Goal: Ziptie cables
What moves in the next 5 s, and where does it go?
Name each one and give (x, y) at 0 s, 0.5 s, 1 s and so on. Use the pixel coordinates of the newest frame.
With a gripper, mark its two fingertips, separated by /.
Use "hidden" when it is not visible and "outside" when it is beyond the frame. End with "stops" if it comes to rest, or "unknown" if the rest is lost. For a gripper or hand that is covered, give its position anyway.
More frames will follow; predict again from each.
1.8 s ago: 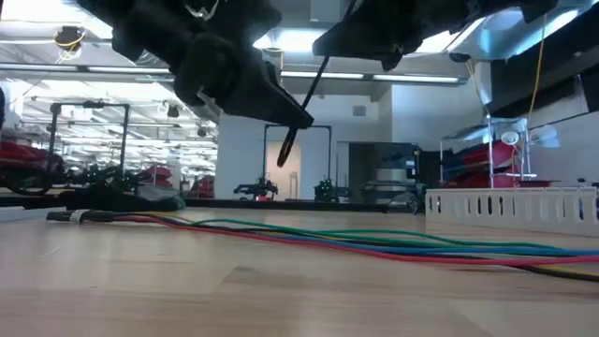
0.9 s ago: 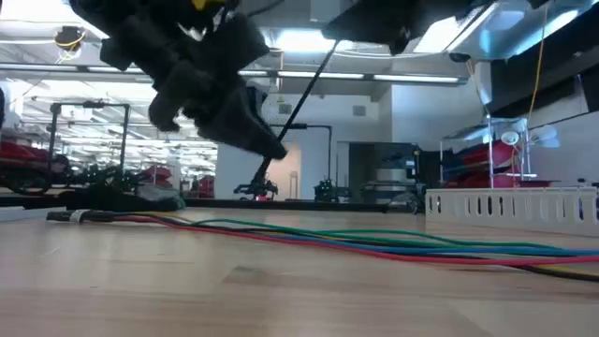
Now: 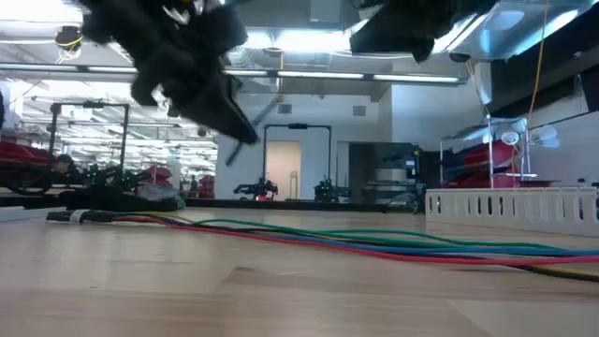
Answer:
black zip tie: (257, 120) (176, 82) (145, 58) (131, 65) (138, 84) (138, 82) (136, 78) (136, 80) (137, 69) (145, 57) (162, 69)
multicoloured cable bundle: (323, 240) (323, 240) (323, 240) (332, 240) (357, 231) (353, 218) (337, 212) (330, 216) (324, 215) (314, 216) (304, 232)
left gripper: (253, 142)/(257, 139) (175, 91)/(179, 88) (147, 69)/(151, 67) (133, 78)/(137, 75) (143, 97)/(147, 92) (148, 87)/(152, 83) (149, 79)/(153, 74) (149, 84)/(153, 79) (151, 75)/(155, 70) (160, 62)/(164, 58) (179, 80)/(182, 76)
right gripper: (351, 49)/(353, 40) (256, 120)/(254, 112) (148, 191)/(143, 182) (119, 220)/(114, 211) (198, 171)/(194, 164) (204, 122)/(200, 116) (185, 99)/(181, 94) (186, 100)/(183, 95) (176, 93)/(172, 87) (155, 84)/(151, 77) (161, 98)/(156, 91)

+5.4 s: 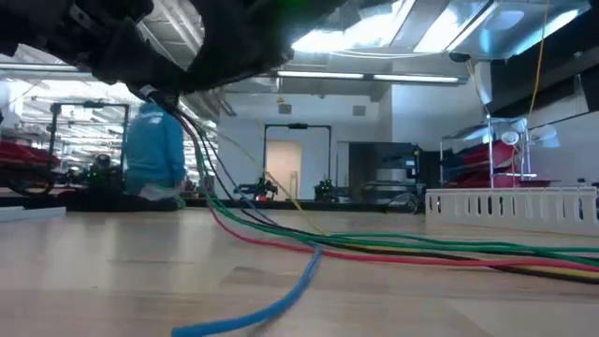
black zip tie: (173, 73) (178, 67) (196, 95) (212, 124) (219, 151) (219, 157) (219, 154) (219, 153) (221, 150) (230, 139) (230, 134)
multicoloured cable bundle: (301, 233) (304, 233) (315, 235) (326, 237) (337, 239) (337, 239) (337, 238) (335, 237) (334, 235) (329, 227) (321, 225)
left gripper: (189, 87)/(193, 82) (193, 81)/(197, 76) (207, 109)/(211, 104) (220, 139)/(224, 134) (224, 173)/(228, 168) (223, 177)/(226, 172) (222, 173)/(226, 169) (221, 170)/(225, 166) (224, 167)/(228, 162) (237, 151)/(240, 146) (237, 145)/(240, 141)
right gripper: (185, 91)/(182, 82) (146, 105)/(139, 92) (171, 127)/(175, 115) (191, 154)/(206, 142) (196, 193)/(215, 178) (203, 205)/(210, 182) (206, 216)/(187, 173) (210, 179)/(197, 169) (209, 190)/(203, 170) (224, 216)/(210, 170) (216, 228)/(197, 166)

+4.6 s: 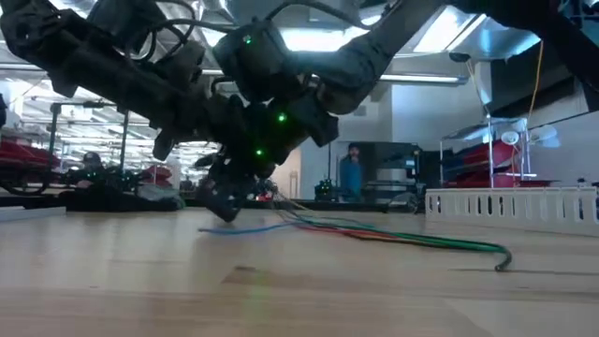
black zip tie: (232, 137) (229, 133) (228, 131) (228, 131) (228, 130) (227, 126) (226, 123) (217, 117) (214, 113) (213, 111) (221, 98)
multicoloured cable bundle: (328, 226) (320, 225) (314, 224) (311, 224) (296, 211) (268, 201) (246, 190) (228, 183) (225, 181) stops
left gripper: (240, 148)/(242, 143) (236, 145)/(239, 140) (236, 143)/(239, 139) (236, 143)/(239, 139) (235, 142)/(238, 138) (234, 141)/(237, 136) (232, 140)/(235, 135) (221, 136)/(224, 132) (218, 133)/(221, 128) (217, 130)/(219, 126) (213, 130)/(217, 121)
right gripper: (227, 221)/(212, 169) (213, 230)/(194, 165) (222, 207)/(191, 162) (227, 205)/(199, 167) (219, 214)/(166, 154) (180, 146)/(159, 124) (227, 133)/(220, 126) (253, 150)/(249, 145) (231, 116)/(228, 110) (215, 97)/(212, 90) (213, 103)/(210, 96)

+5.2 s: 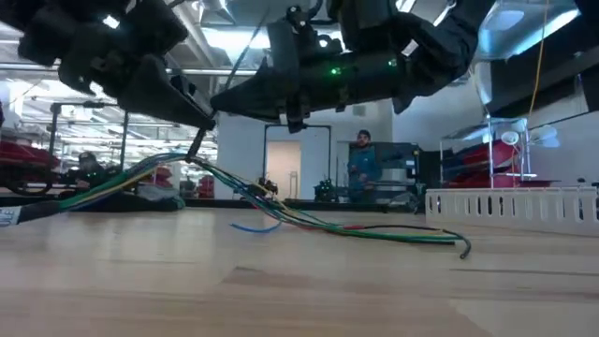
black zip tie: (226, 89) (226, 87) (226, 87) (228, 83) (231, 76) (233, 76) (232, 75) (234, 92) (227, 107) (218, 129) (216, 180)
multicoloured cable bundle: (223, 182) (223, 182) (223, 182) (234, 181) (243, 180) (248, 179) (246, 177) (240, 199) (248, 214) (257, 224) (257, 224)
left gripper: (212, 129)/(215, 118) (230, 75)/(227, 63) (244, 81)/(241, 69) (242, 66)/(244, 62) (243, 63)/(245, 58) (245, 63)/(247, 58) (244, 63)/(246, 58) (244, 66)/(246, 61) (226, 92)/(231, 86) (195, 127)/(200, 112) (157, 167)/(155, 125)
right gripper: (213, 107)/(211, 100) (214, 108)/(212, 101) (214, 109)/(212, 102) (235, 119)/(230, 111) (226, 126)/(214, 114) (221, 117)/(206, 105) (219, 120)/(207, 112) (215, 175)/(206, 169) (230, 158)/(216, 150) (274, 123)/(258, 114) (429, 134)/(421, 128)

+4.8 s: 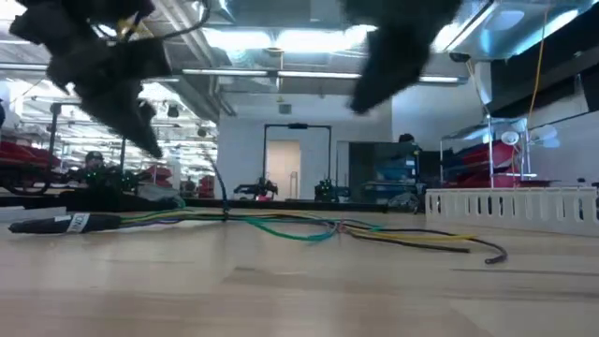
black zip tie: (212, 164) (221, 205) (221, 205) (220, 205) (220, 205) (219, 205) (191, 203) (189, 168) (201, 131) (207, 128) (216, 129)
multicoloured cable bundle: (257, 224) (257, 224) (257, 224) (259, 224) (260, 224) (261, 224) (268, 223) (272, 203) (273, 178) (276, 170) (283, 165)
white slotted cable tray: (524, 210) (524, 210) (519, 210) (494, 202) (469, 194) (444, 186) (441, 186) (411, 196) (382, 207) stops
left gripper: (157, 157)/(155, 116) (157, 182)/(153, 139) (159, 182)/(154, 139) (174, 196)/(173, 165) (190, 210)/(192, 192) (205, 224)/(212, 218) (159, 202)/(165, 198) (142, 146)/(149, 142) (146, 93)/(155, 90) (150, 86)/(160, 83) (155, 85)/(165, 81)
right gripper: (361, 112)/(352, 105) (532, 167)/(524, 162) (547, 224)/(540, 219) (499, 213)/(493, 208) (452, 203)/(446, 197) (405, 193)/(399, 186) (403, 191)/(397, 184) (362, 200)/(355, 193) (311, 179)/(303, 172) (248, 124)/(224, 103) (244, 147)/(226, 129)

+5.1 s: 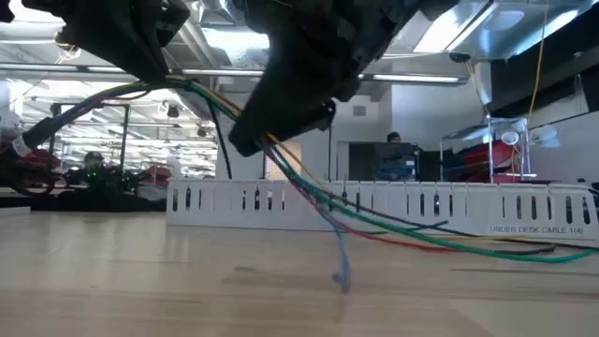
black zip tie: (218, 129) (251, 112) (289, 80) (334, 106) (356, 134) (346, 147) (330, 141) (322, 135) (315, 136) (315, 139) (323, 152)
multicoloured cable bundle: (285, 164) (309, 132) (356, 57) (402, 84) (421, 107) (418, 117) (413, 112) (412, 103) (412, 103) (412, 109) (400, 134)
white slotted cable tray: (382, 207) (382, 207) (382, 207) (382, 207) (382, 207) (382, 207) (382, 207) (382, 207) (381, 207) (376, 208) (352, 206)
left gripper: (156, 85)/(167, 81) (183, 64)/(193, 58) (245, 28)/(253, 23) (267, 50)/(273, 45) (280, 65)/(285, 60) (275, 73)/(267, 36) (232, 109)/(238, 82) (248, 144)/(238, 95) (277, 182)/(275, 116) (287, 175)/(285, 120) (249, 151)/(255, 138)
right gripper: (246, 155)/(231, 139) (304, 136)/(296, 127) (409, 60)/(402, 55) (482, 100)/(470, 97) (509, 117)/(496, 114) (490, 119)/(480, 116) (464, 104)/(456, 100) (449, 85)/(443, 81) (445, 84)/(439, 81) (444, 91)/(438, 87) (448, 127)/(442, 123)

